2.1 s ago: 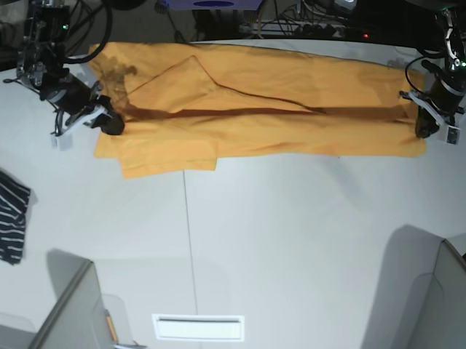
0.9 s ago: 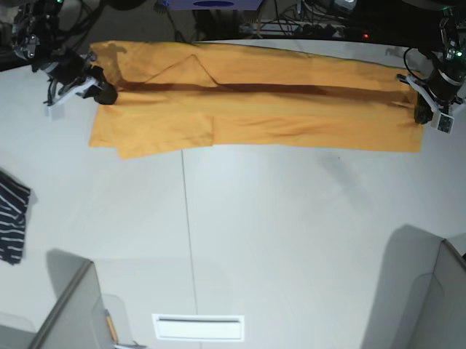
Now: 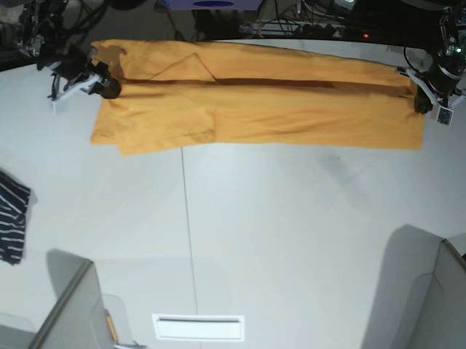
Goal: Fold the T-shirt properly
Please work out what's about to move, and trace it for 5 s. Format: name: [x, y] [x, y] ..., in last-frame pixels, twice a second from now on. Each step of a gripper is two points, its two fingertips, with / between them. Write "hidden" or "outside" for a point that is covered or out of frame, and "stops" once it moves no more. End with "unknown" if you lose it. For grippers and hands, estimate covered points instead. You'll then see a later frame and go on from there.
orange T-shirt: [247, 96] [251, 108] [254, 123] [256, 134] [255, 134] [253, 134] [253, 134] [261, 132] [266, 130] [247, 130] [241, 130]
robot's left gripper: [418, 108]/[417, 108] [423, 122]/[399, 114] [403, 114]/[403, 114] [410, 145]/[409, 145] [449, 141]/[449, 141] [443, 131]/[420, 138] [425, 137]/[405, 144] [418, 136]/[416, 137] [429, 140]/[426, 140] [366, 147]/[363, 146] [312, 131]/[309, 130]
robot's right gripper: [112, 100]/[107, 96] [123, 112]/[112, 107] [150, 105]/[150, 105] [147, 140]/[147, 140] [152, 130]/[151, 130] [170, 116]/[170, 116] [173, 116]/[173, 116] [172, 116]/[172, 117] [169, 126]/[169, 126] [160, 126]/[160, 126] [161, 126]/[160, 126]

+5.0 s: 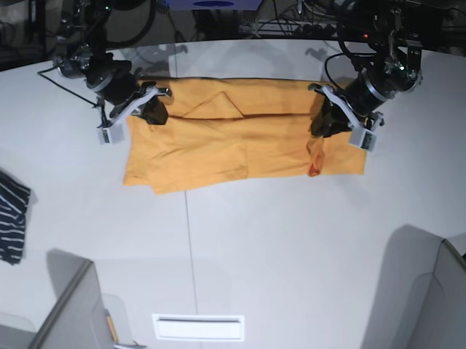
orange T-shirt: [241, 130] [239, 130] [237, 130] [237, 130] [237, 130] [236, 130] [236, 130] [236, 130] [236, 130] [236, 130] [232, 132]
robot's left gripper: [314, 131]/[311, 130] [302, 138]/[299, 137] [289, 140]/[286, 138] [288, 140]/[286, 139] [289, 141]/[285, 139] [248, 139]/[224, 124] [385, 144]/[384, 144] [446, 113]/[446, 113] [447, 113]/[447, 113] [414, 126]/[414, 126] [359, 122]/[358, 122]
robot's right gripper: [161, 126]/[160, 126] [162, 126]/[162, 126] [162, 126]/[162, 126] [163, 126]/[163, 126] [163, 126]/[163, 126] [163, 127]/[162, 127] [169, 158]/[149, 151] [117, 161]/[101, 143] [154, 148]/[131, 139] [168, 146]/[152, 139] [152, 145]/[151, 144]

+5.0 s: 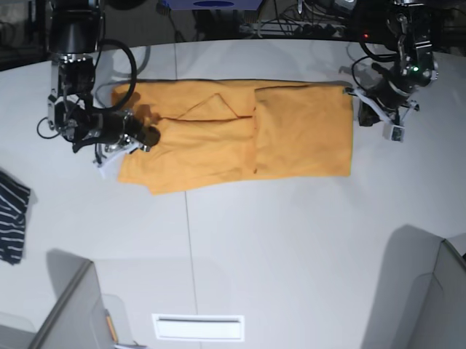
orange T-shirt: [232, 132] [240, 136] [249, 140] [261, 142] [272, 143] [274, 142] stops
robot's left gripper: [359, 122]/[358, 122] [318, 131]/[317, 131] [317, 133]/[316, 133] [316, 124]/[316, 124] [316, 123]/[316, 123] [320, 121]/[320, 121] [354, 125]/[354, 125] [431, 120]/[431, 120] [440, 119]/[440, 119] [461, 110]/[461, 110] [459, 111]/[459, 111]
robot's right gripper: [152, 145]/[151, 144] [160, 164]/[159, 163] [215, 166]/[213, 165] [267, 170]/[265, 169] [284, 164]/[282, 164] [293, 157]/[291, 157] [291, 156]/[289, 156] [304, 152]/[276, 153] [344, 133]/[314, 141] [349, 150]/[319, 165] [254, 162]/[254, 162]

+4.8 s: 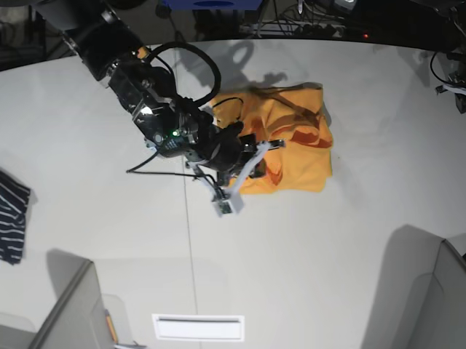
robot's left gripper: [459, 110]/[459, 110] [459, 111]/[459, 111] [459, 111]/[459, 111] [459, 111]/[459, 111] [459, 111]/[459, 111] [460, 112]/[460, 112] [459, 110]/[459, 110] [460, 111]/[459, 112] [459, 111]/[459, 111] [414, 121]/[413, 121] [344, 129]/[344, 129]
robot's right gripper: [263, 177]/[263, 177] [279, 134]/[279, 134] [290, 132]/[290, 133] [266, 150]/[266, 150] [316, 178]/[316, 178] [298, 161]/[297, 161] [276, 151]/[276, 151] [299, 152]/[299, 152] [320, 175]/[320, 175] [291, 201]/[291, 201] [203, 183]/[203, 183]

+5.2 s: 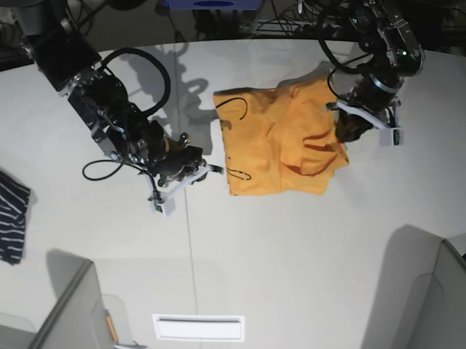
robot's left gripper: [343, 137]/[337, 138] [347, 149]/[328, 156] [339, 150]/[323, 161] [333, 163]/[331, 165] [338, 165]/[337, 165] [343, 169]/[342, 170] [353, 171]/[352, 172] [358, 182]/[357, 182] [371, 177]/[357, 186] [384, 139]/[373, 154] [348, 133]/[330, 144]
robot's right gripper: [201, 180]/[201, 180] [201, 175]/[201, 175] [202, 175]/[202, 175] [201, 176]/[201, 176] [225, 163]/[225, 163] [243, 147]/[243, 147] [242, 146]/[242, 146] [243, 146]/[243, 146] [247, 147]/[247, 147] [261, 157]/[261, 157] [242, 169]/[242, 169]

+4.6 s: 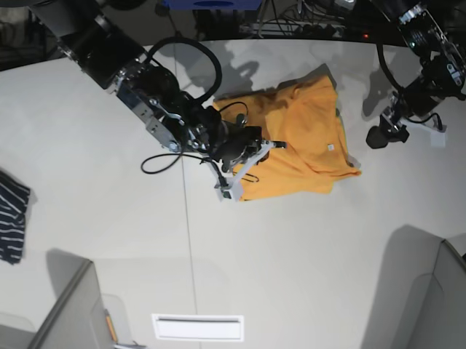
orange T-shirt: [287, 142] [284, 141] [281, 140] [275, 134] [264, 119] [261, 129] [254, 132] [246, 129] [241, 126] [243, 130] [243, 137]
robot's left gripper: [382, 130]/[371, 145] [337, 135]/[319, 145] [328, 134]/[312, 144] [313, 135]/[311, 135] [294, 137]/[292, 136] [276, 153]/[274, 150] [259, 175]/[259, 172] [246, 162]/[246, 159] [243, 162]/[244, 159] [245, 172]/[245, 165] [231, 237]/[226, 198]
robot's right gripper: [262, 159]/[262, 159] [239, 169]/[239, 169] [237, 162]/[236, 162] [185, 156]/[185, 156] [133, 130]/[133, 130] [112, 124]/[112, 124] [112, 126]/[112, 126] stops

